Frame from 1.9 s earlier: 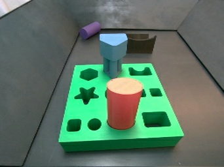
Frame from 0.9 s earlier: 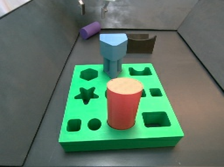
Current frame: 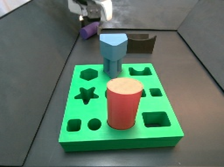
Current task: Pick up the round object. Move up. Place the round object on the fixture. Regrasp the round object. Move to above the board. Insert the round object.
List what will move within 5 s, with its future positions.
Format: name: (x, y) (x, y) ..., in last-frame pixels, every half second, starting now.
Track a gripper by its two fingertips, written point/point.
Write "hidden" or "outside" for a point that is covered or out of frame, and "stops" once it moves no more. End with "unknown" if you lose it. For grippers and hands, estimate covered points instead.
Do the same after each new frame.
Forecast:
purple cylinder: (90, 30) (92, 32) (93, 31) (93, 28) (93, 24) (92, 14) (91, 5) hidden (93, 0) (102, 1) (112, 3)
gripper: (99, 34)/(84, 29) (95, 38)/(87, 36) (95, 38)/(88, 35) (95, 38)/(88, 36) (95, 31)/(88, 30) (95, 22)/(88, 20) (94, 10)/(87, 9) outside (100, 3)/(91, 2) (108, 6)/(98, 6) (117, 9)/(107, 9)

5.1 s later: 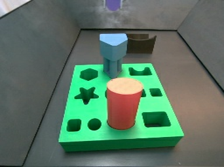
purple cylinder: (113, 3) (124, 2) (129, 9) (133, 16) (138, 23) (139, 28) (139, 33) stops
gripper: (119, 9)/(109, 9) (132, 5)/(121, 5) (141, 4)/(130, 5) (148, 8)/(137, 9) (145, 27)/(136, 27) (145, 38)/(136, 38) (150, 39)/(132, 38) (155, 27)/(132, 27) (158, 11)/(134, 11) (162, 1)/outside (161, 2)/outside

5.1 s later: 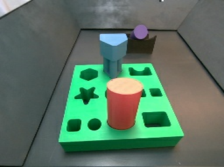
purple cylinder: (139, 33) (139, 33) (139, 33) (139, 33) (139, 33) (139, 33) (139, 32) (142, 25) (144, 19) (145, 11) (146, 0)
gripper: (160, 2)/outside (159, 1)/outside outside outside outside (151, 13)/(128, 12) (148, 28)/(127, 28) (144, 37)/(132, 38) (147, 27)/(138, 27) (153, 10)/(142, 11) outside

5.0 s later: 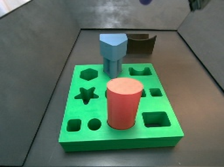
purple cylinder: (146, 0) hidden hidden hidden hidden hidden hidden (112, 27) (118, 56) (117, 72) (120, 80)
gripper: outside outside outside outside outside outside outside (126, 22)/(102, 20) (129, 54)/(109, 53) (127, 74)/(109, 73) (127, 78)/(109, 78)

